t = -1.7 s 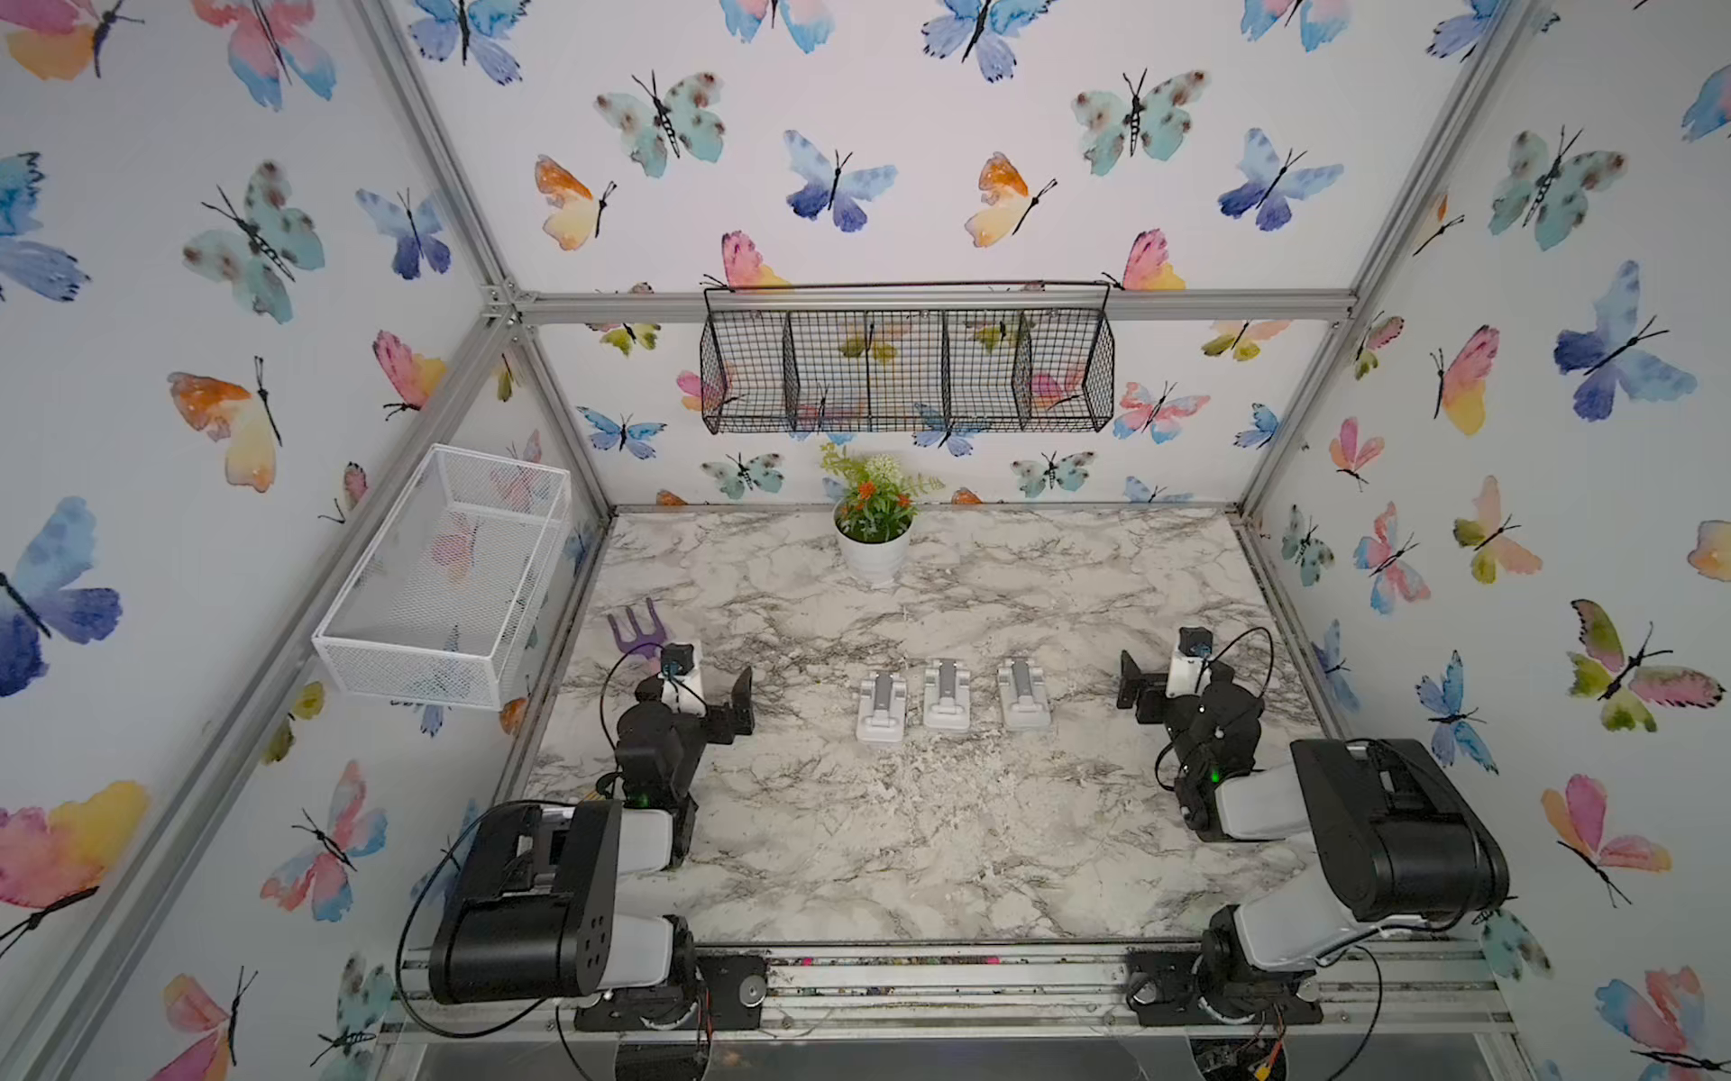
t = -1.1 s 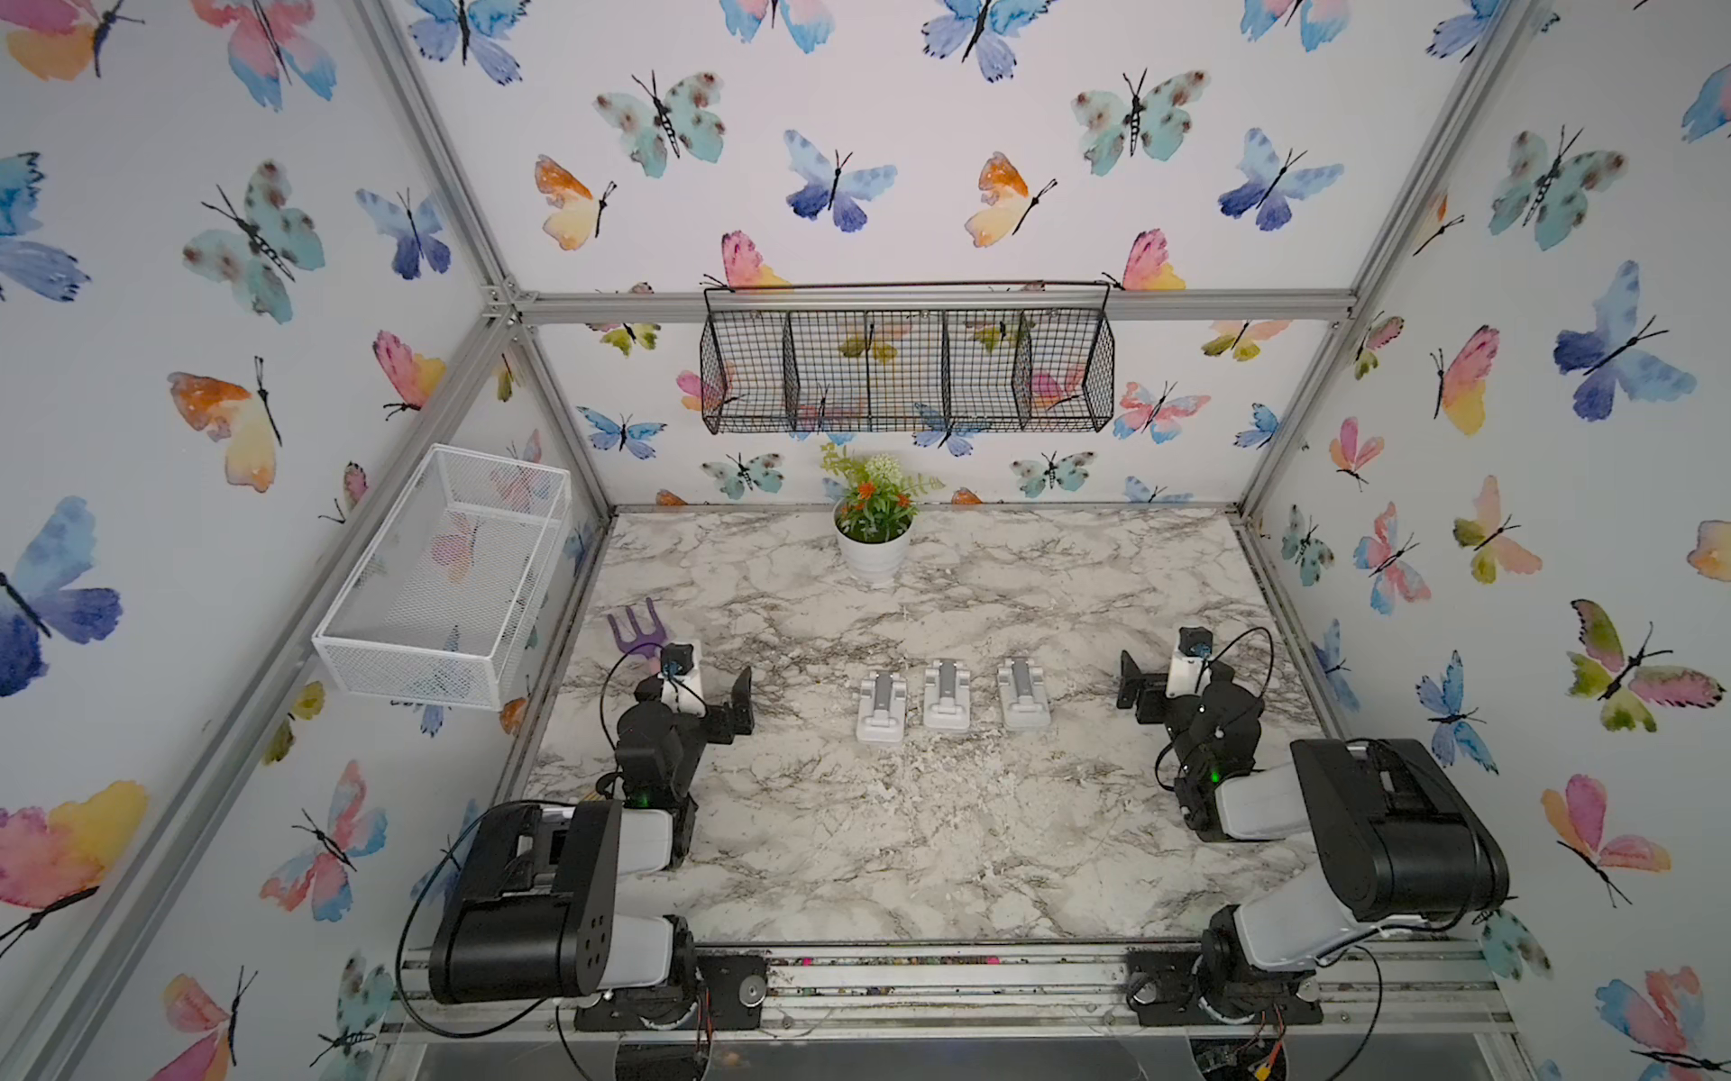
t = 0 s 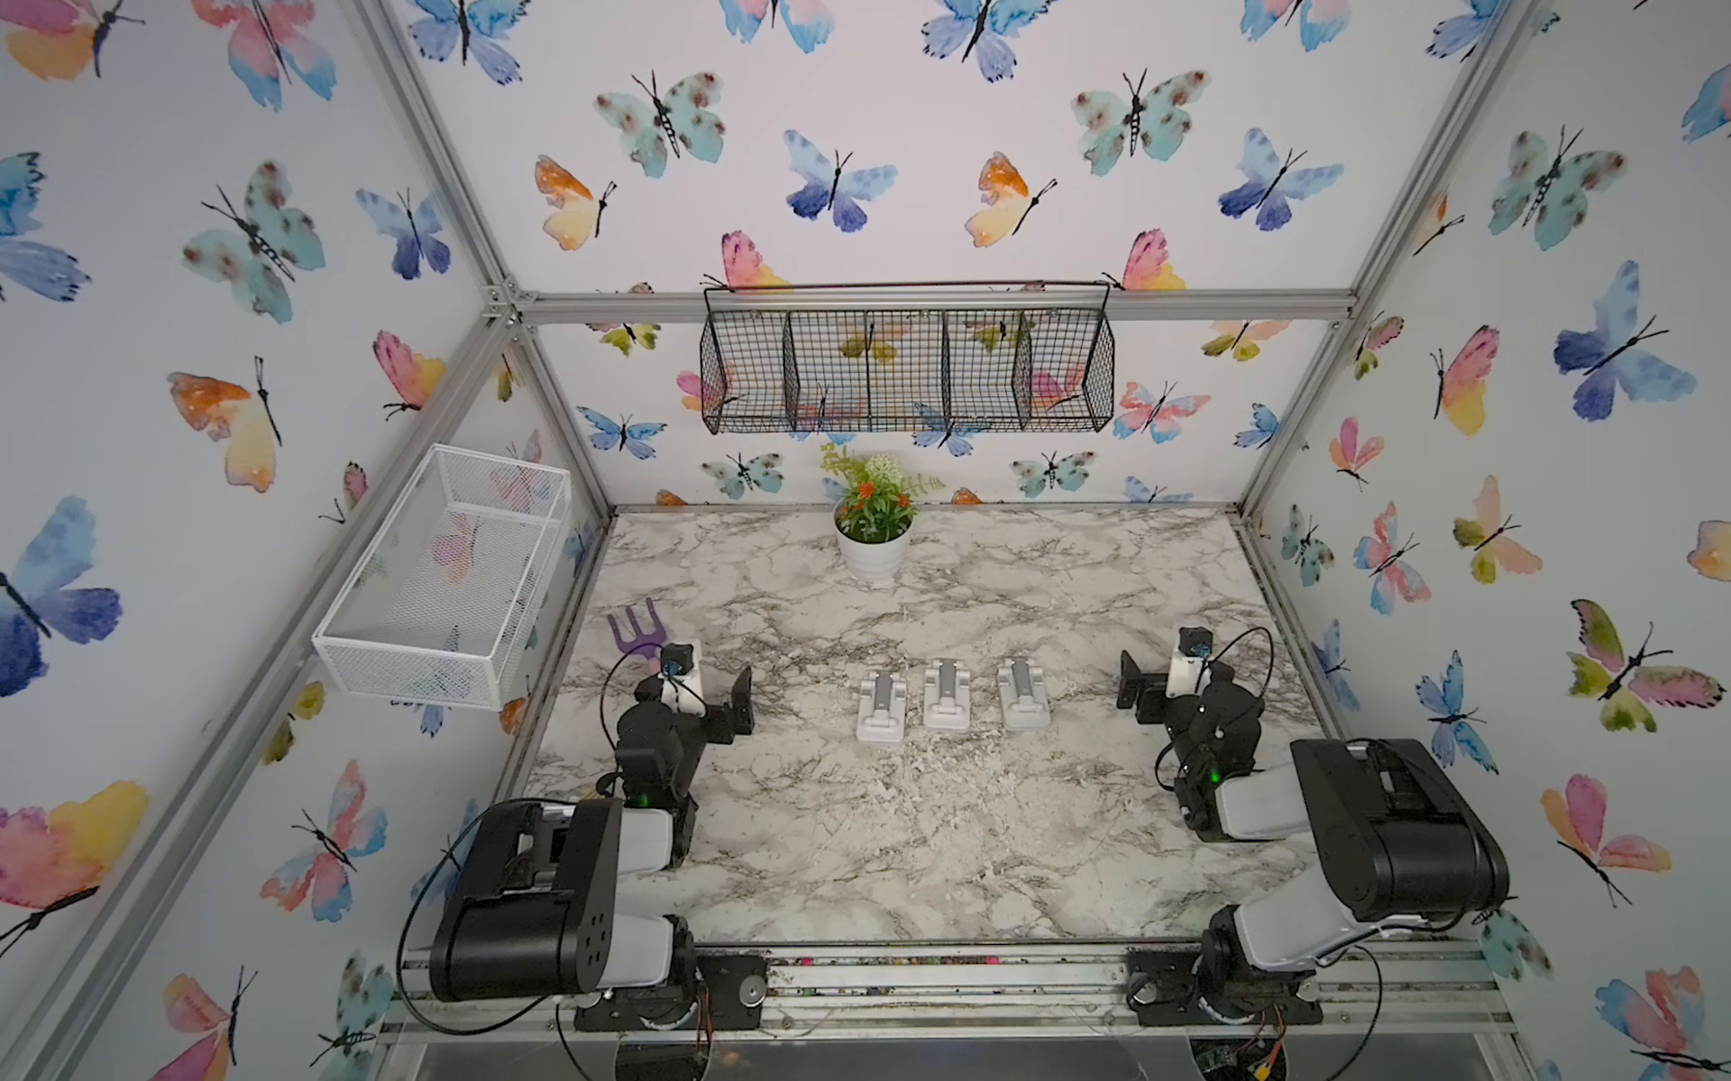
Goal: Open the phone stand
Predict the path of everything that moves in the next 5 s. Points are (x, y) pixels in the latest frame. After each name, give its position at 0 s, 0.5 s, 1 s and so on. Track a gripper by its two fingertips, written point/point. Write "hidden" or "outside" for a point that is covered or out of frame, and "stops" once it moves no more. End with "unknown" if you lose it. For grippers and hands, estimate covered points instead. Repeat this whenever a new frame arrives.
robot's left gripper: (681, 666)/(749, 671) (682, 667)/(749, 672) (682, 663)/(750, 668) (708, 612)/(774, 617) (758, 628)/(823, 627) (796, 672)/(862, 677) (800, 696)/(867, 702) (798, 704)/(865, 709) (796, 710)/(863, 715) stops
robot's right gripper: (1126, 655)/(1192, 654) (1126, 655)/(1192, 654) (1131, 648)/(1198, 651) (1110, 569)/(1177, 577) (1013, 624)/(1076, 626) (990, 693)/(1053, 694) (997, 716)/(1059, 713) stops

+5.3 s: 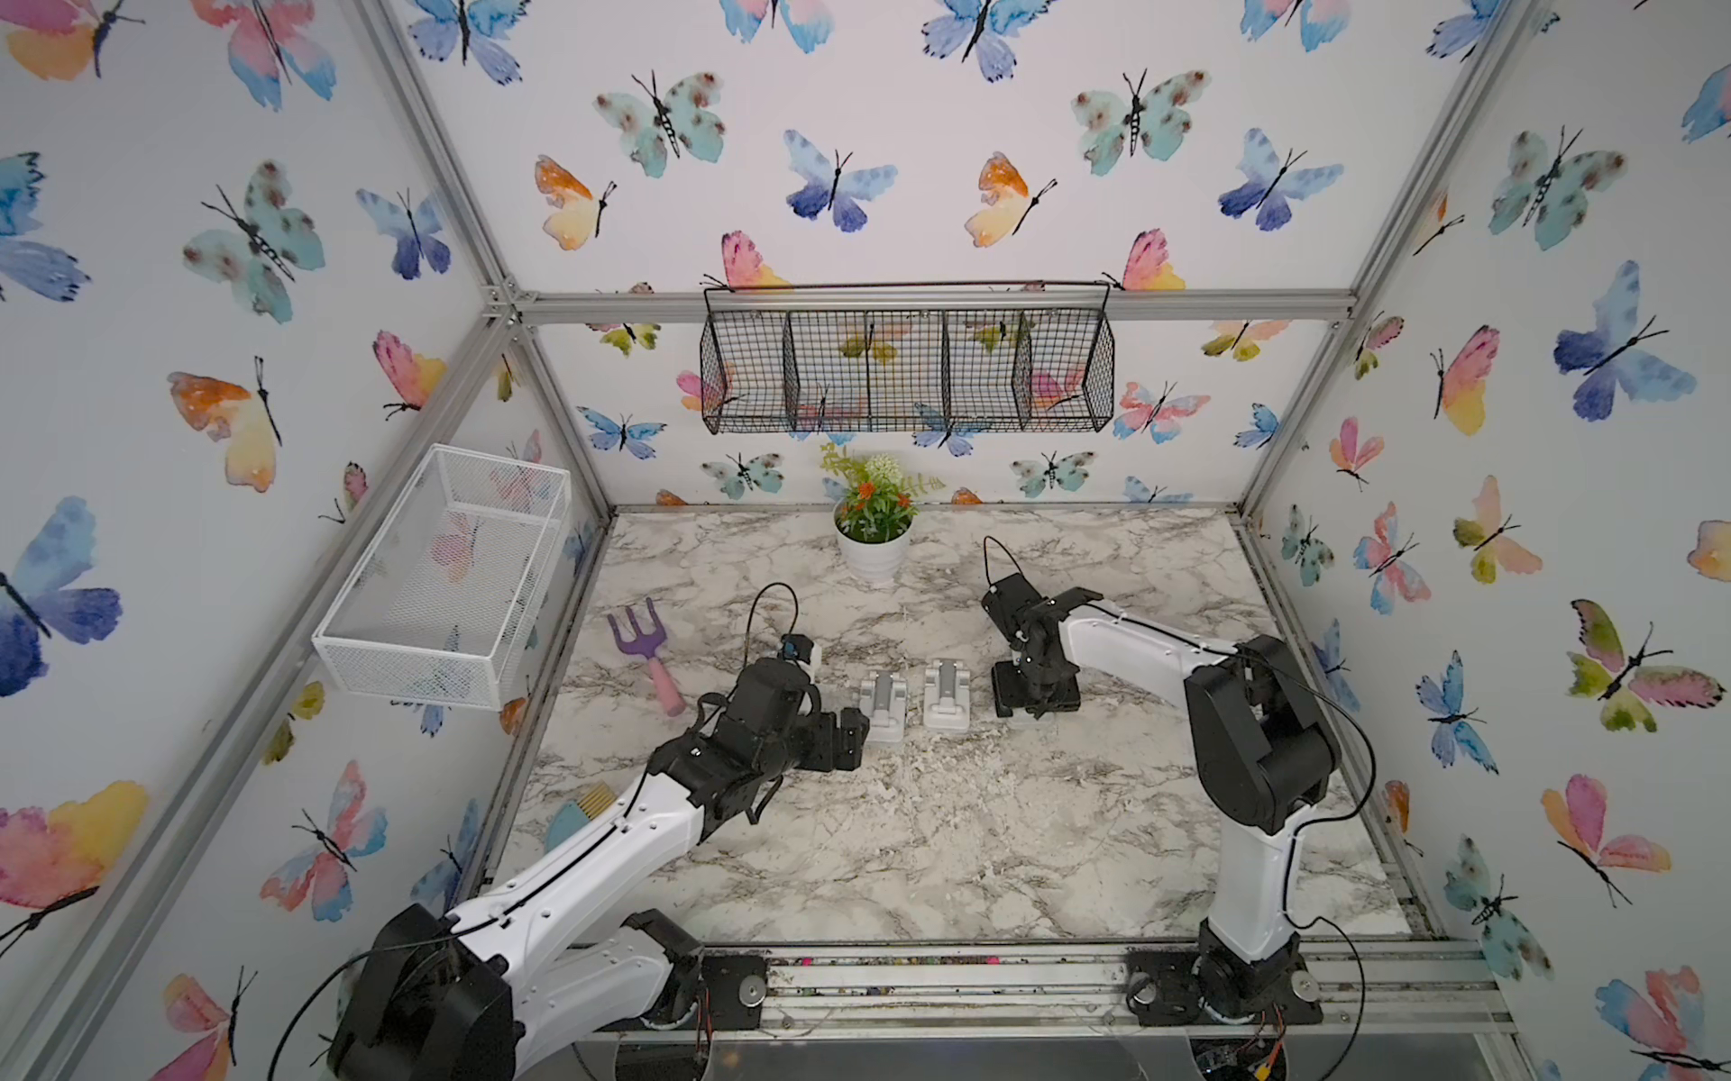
white and gray folding phone stand: (1022, 686) (1012, 651) (987, 613) (960, 617) (947, 618) (944, 616) (943, 612) (941, 608) stops
robot's left gripper: (801, 719)/(868, 726) (824, 705)/(889, 713) (848, 684)/(907, 697) (869, 637)/(927, 650) (876, 636)/(934, 650) (882, 629)/(941, 644) (889, 610)/(949, 626) (878, 611)/(940, 630) (874, 617)/(937, 636) (875, 610)/(938, 629) (882, 597)/(937, 616)
robot's right gripper: (1007, 709)/(1050, 706) (985, 673)/(1028, 673) (960, 627)/(999, 641) (938, 624)/(967, 655) (935, 611)/(958, 647) (932, 604)/(952, 641) (933, 601)/(951, 640) (933, 597)/(950, 636) (931, 596)/(947, 635) (932, 591)/(945, 631) (929, 582)/(941, 621)

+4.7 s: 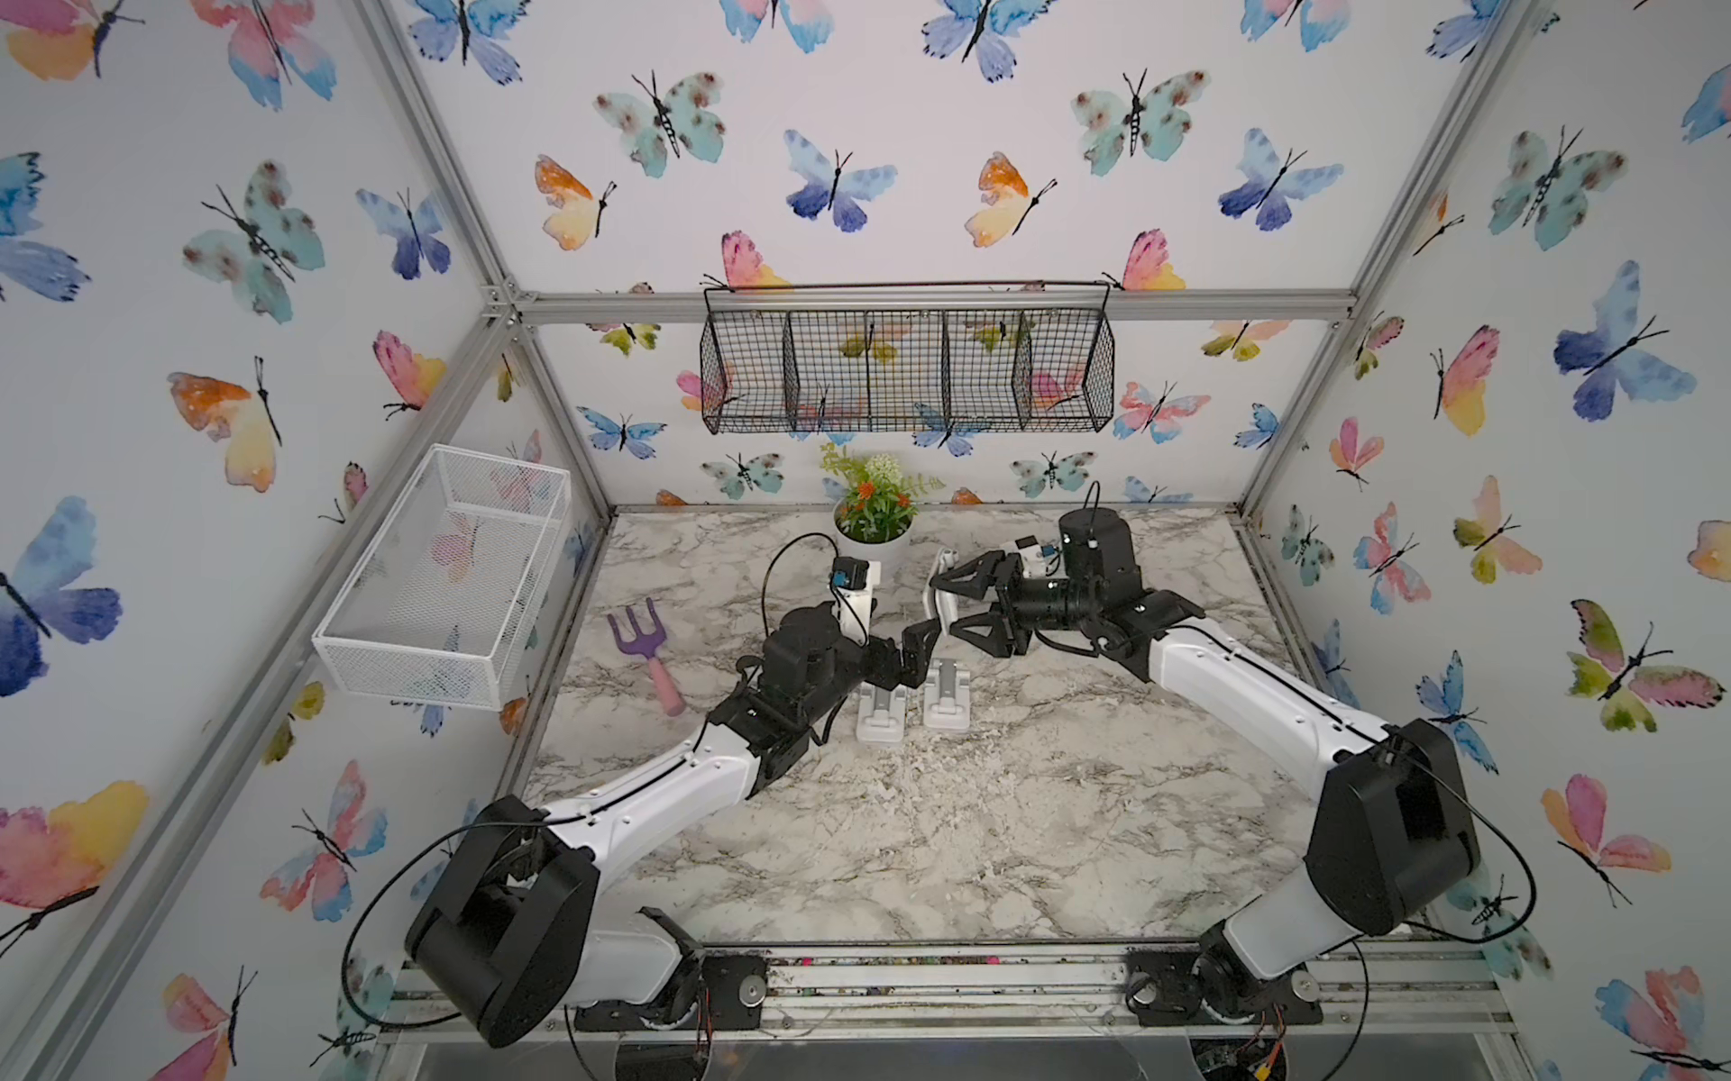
white and gray folding phone stand: (944, 597) (936, 596) (928, 595) (900, 564) (893, 548) (886, 554) (883, 562) (886, 567) (892, 569) (902, 568) (911, 573)
robot's left gripper: (875, 603)/(939, 622) (916, 606)/(931, 613) (920, 603)/(924, 605) (880, 585)/(885, 586) (868, 568)/(872, 569) (859, 578)/(864, 578) (861, 588)/(866, 588) (865, 591)/(869, 592) (862, 591)/(867, 592) (873, 578)/(877, 579) (880, 577)/(884, 578)
robot's right gripper: (930, 586)/(943, 626) (927, 583)/(939, 622) (925, 578)/(937, 618) (924, 614)/(925, 617) (910, 575)/(923, 632) (906, 551)/(910, 605) (884, 549)/(890, 603) (864, 555)/(873, 606) (865, 562)/(872, 601) (879, 553)/(887, 592) (889, 552)/(897, 593)

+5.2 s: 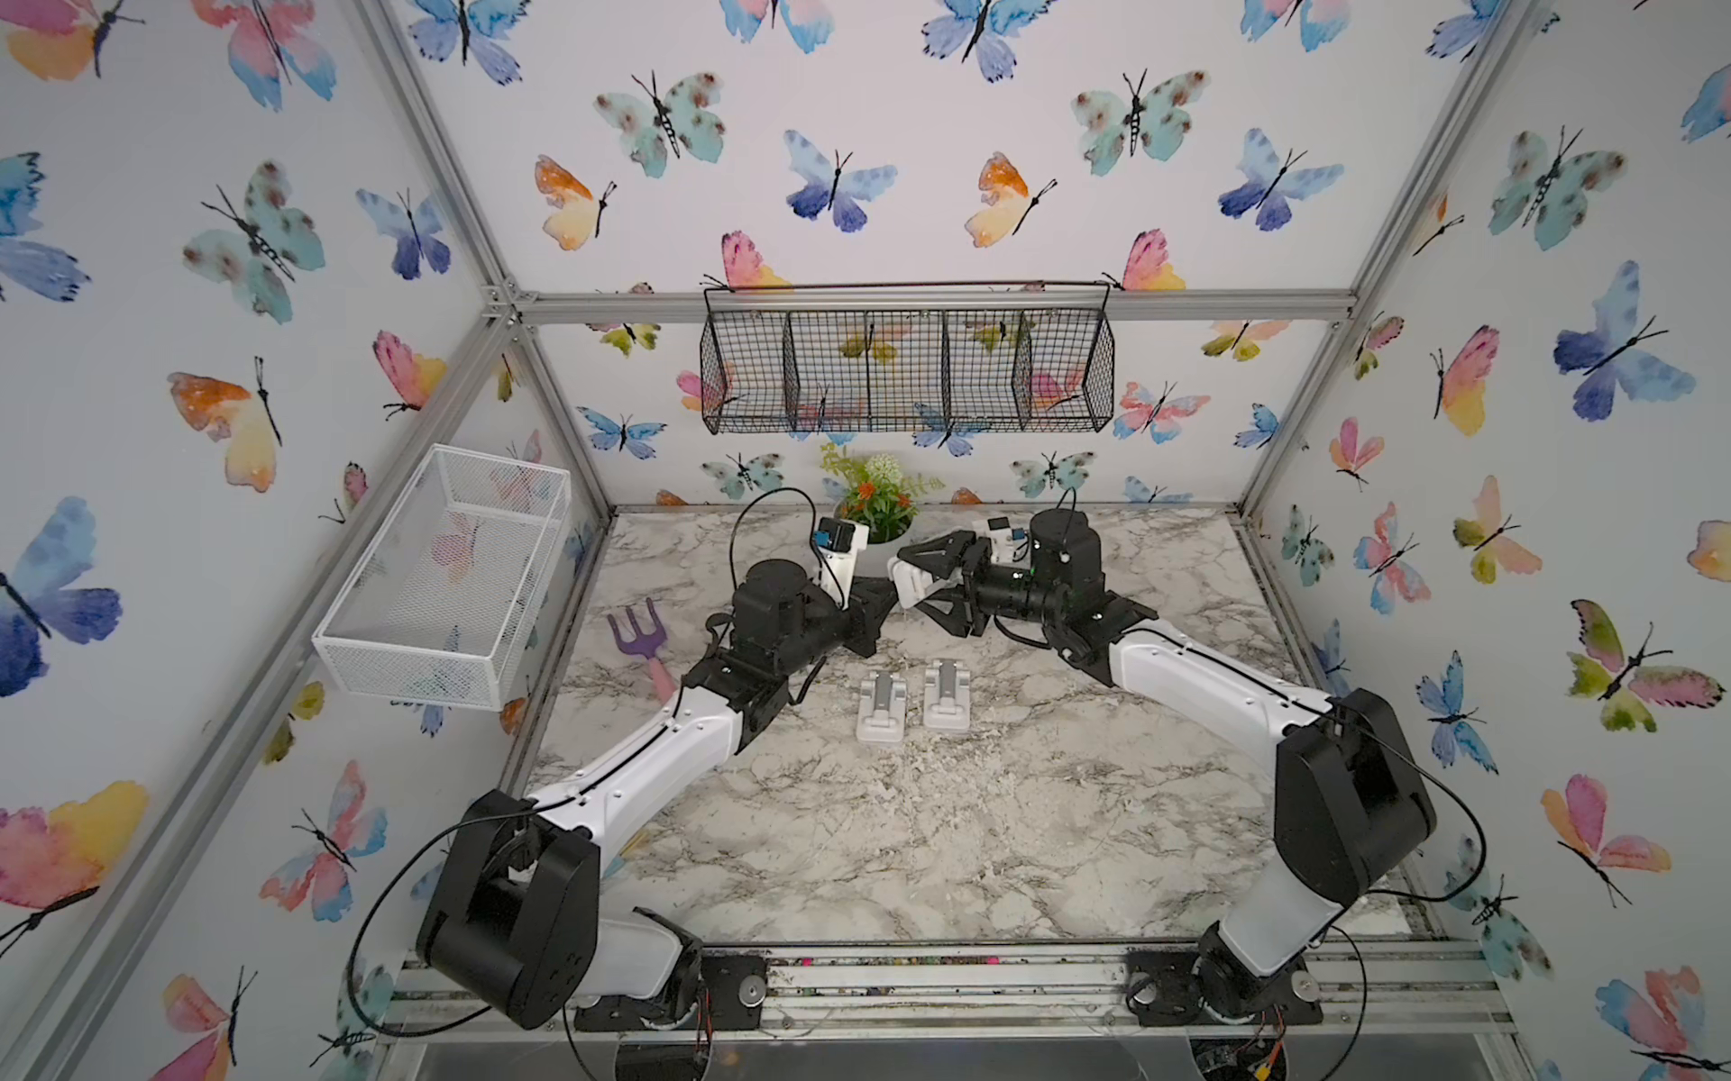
white and gray folding phone stand: (917, 576) (887, 578) (847, 562) (841, 557) (848, 563) (855, 568) (867, 565) (877, 557) (885, 554) (864, 563) (850, 575)
robot's left gripper: (888, 580)/(892, 582) (860, 588)/(865, 589) (821, 588)/(826, 588) (820, 585)/(824, 585) (832, 589)/(837, 590) (830, 589)/(835, 590) (845, 582)/(850, 583) (844, 573)/(849, 575) (844, 569)/(849, 571) (829, 577)/(834, 578) (797, 599)/(802, 599)
robot's right gripper: (898, 558)/(906, 599) (867, 562)/(875, 604) (853, 551)/(864, 608) (837, 558)/(850, 614) (831, 561)/(843, 608) (833, 571)/(843, 606) (858, 568)/(867, 605) (880, 566)/(889, 605) (903, 564)/(911, 602) (898, 563)/(911, 618) (895, 525)/(927, 560)

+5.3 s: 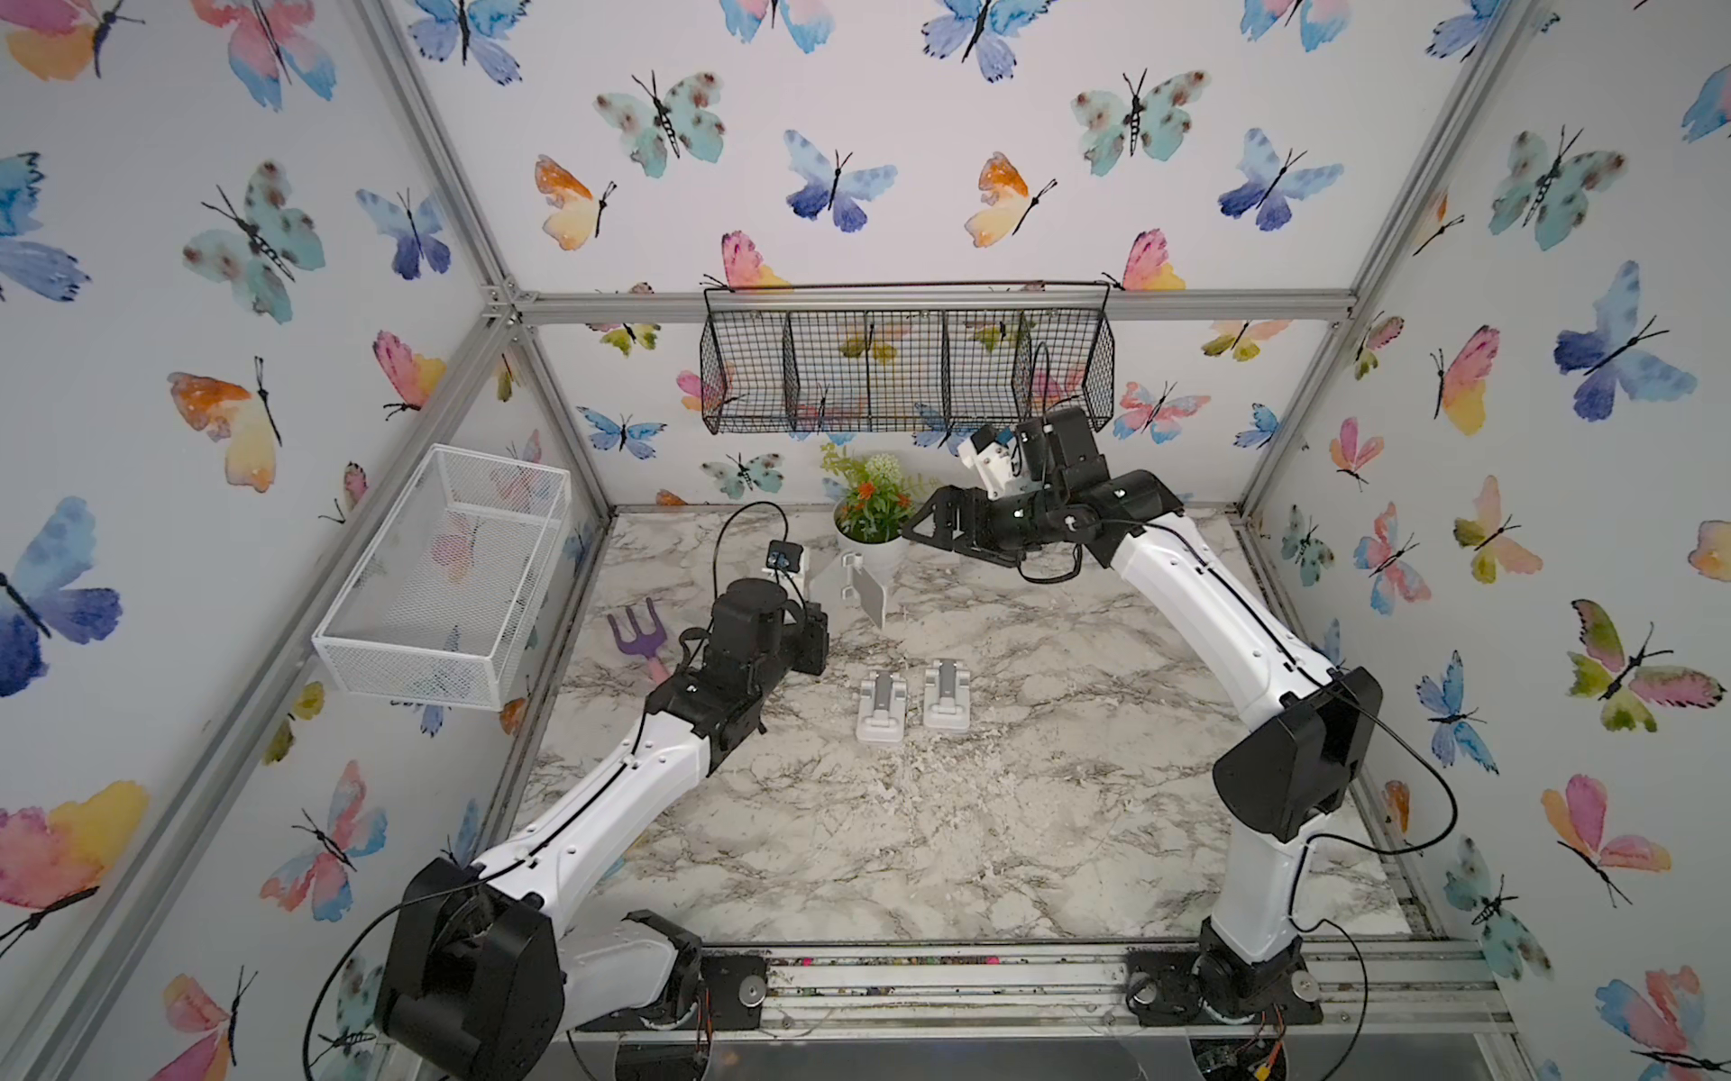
white and gray folding phone stand: (855, 581) (890, 611) (899, 605) (901, 602) (904, 595) (909, 588) (904, 624) (895, 680) (902, 661) stops
robot's left gripper: (810, 607)/(815, 608) (842, 628)/(847, 630) (850, 615)/(855, 617) (853, 612)/(858, 615) (853, 600)/(858, 603) (864, 571)/(869, 573) (831, 544)/(835, 545) (772, 535)/(774, 536) (744, 575)/(809, 591) (794, 587)/(840, 614) (821, 598)/(850, 623)
robot's right gripper: (902, 533)/(951, 548) (885, 580)/(927, 575) (901, 583)/(922, 580) (907, 596)/(915, 596) (912, 598)/(915, 598) (923, 588)/(926, 588) (918, 618)/(920, 617) (910, 686)/(912, 685) (919, 656)/(922, 655) (907, 659)/(910, 658) (906, 662)/(908, 662)

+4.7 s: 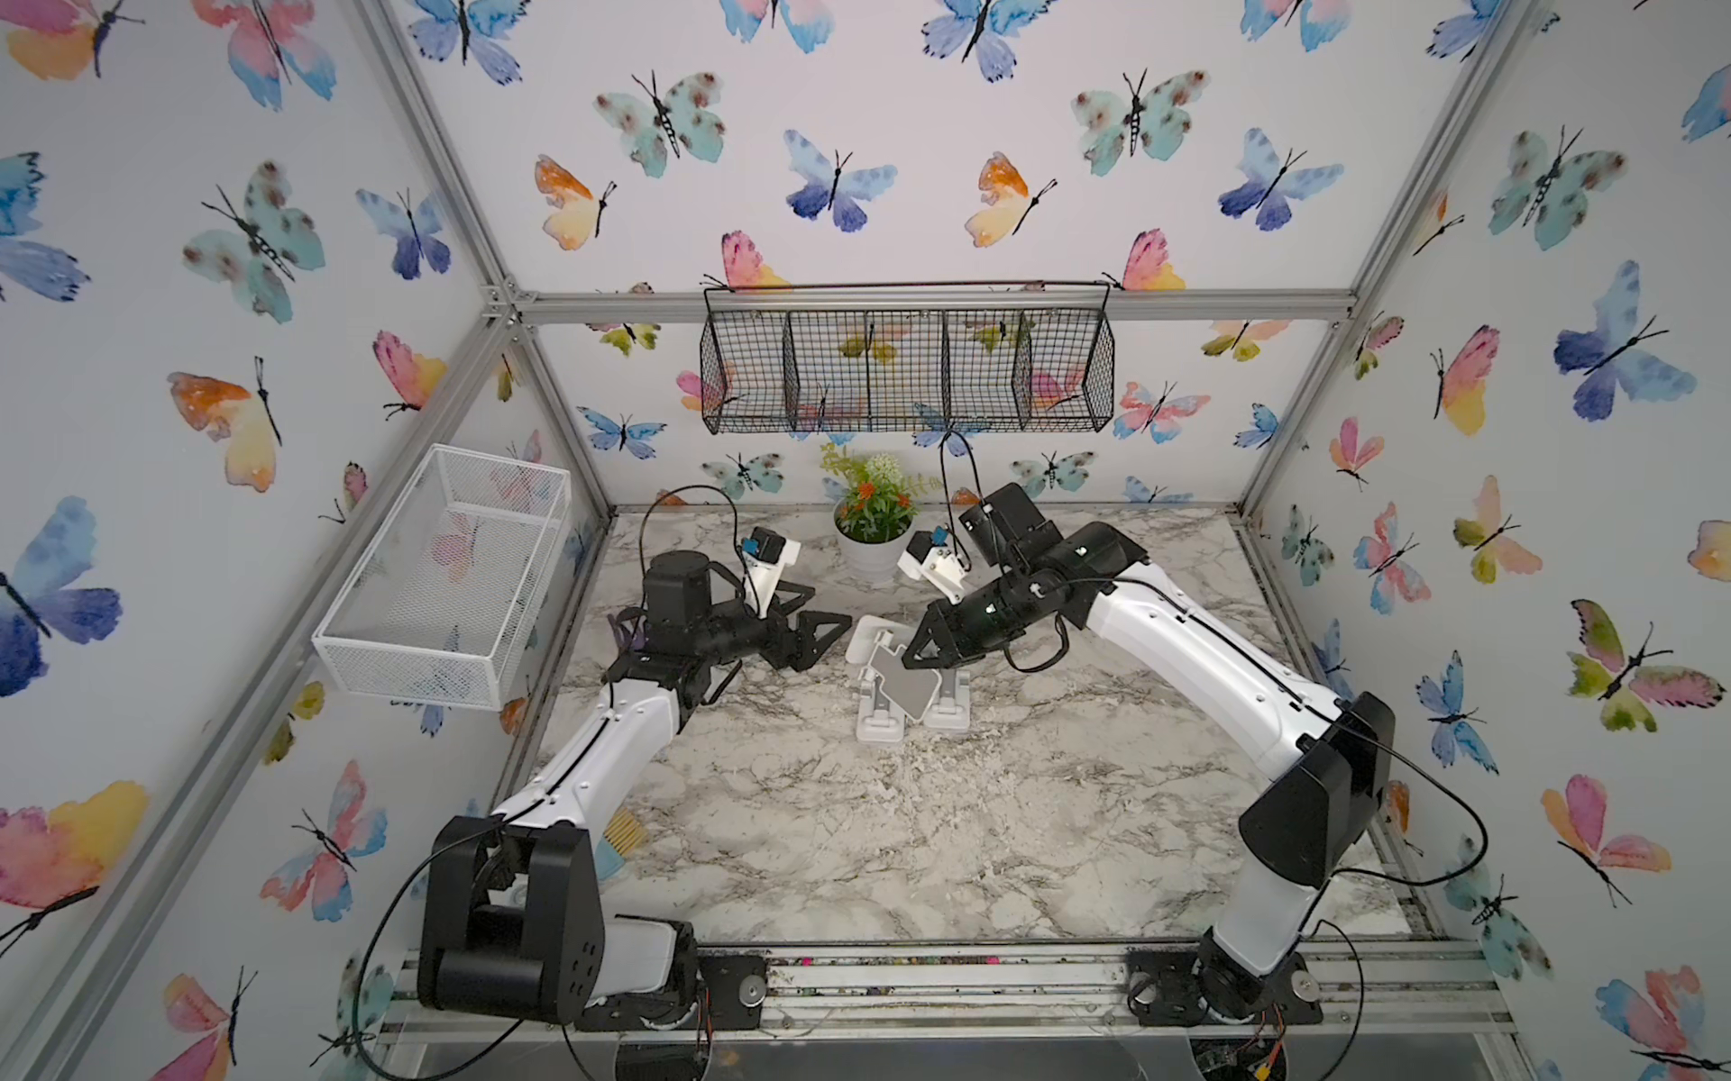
white and gray folding phone stand: (895, 662) (895, 662) (892, 655) (886, 650) (882, 649) (880, 638) (875, 631) (874, 630) (895, 638) (974, 610) (1016, 599)
robot's left gripper: (812, 592)/(848, 619) (830, 607)/(852, 627) (849, 611)/(856, 619) (854, 615)/(855, 616) (862, 610)/(863, 612) (861, 602)/(862, 603) (852, 599)/(853, 600) (849, 599)/(851, 600) (844, 578)/(872, 597) (792, 539)/(845, 557) (804, 572)/(864, 590)
robot's right gripper: (907, 662)/(909, 661) (906, 661)/(908, 661) (901, 655)/(904, 654) (890, 649)/(892, 649) (885, 644)/(888, 643) (885, 635)/(886, 635) (877, 625)/(879, 626) (874, 620)/(877, 620) (890, 627)/(893, 628) (968, 595)/(970, 596) (1028, 578)/(1029, 581)

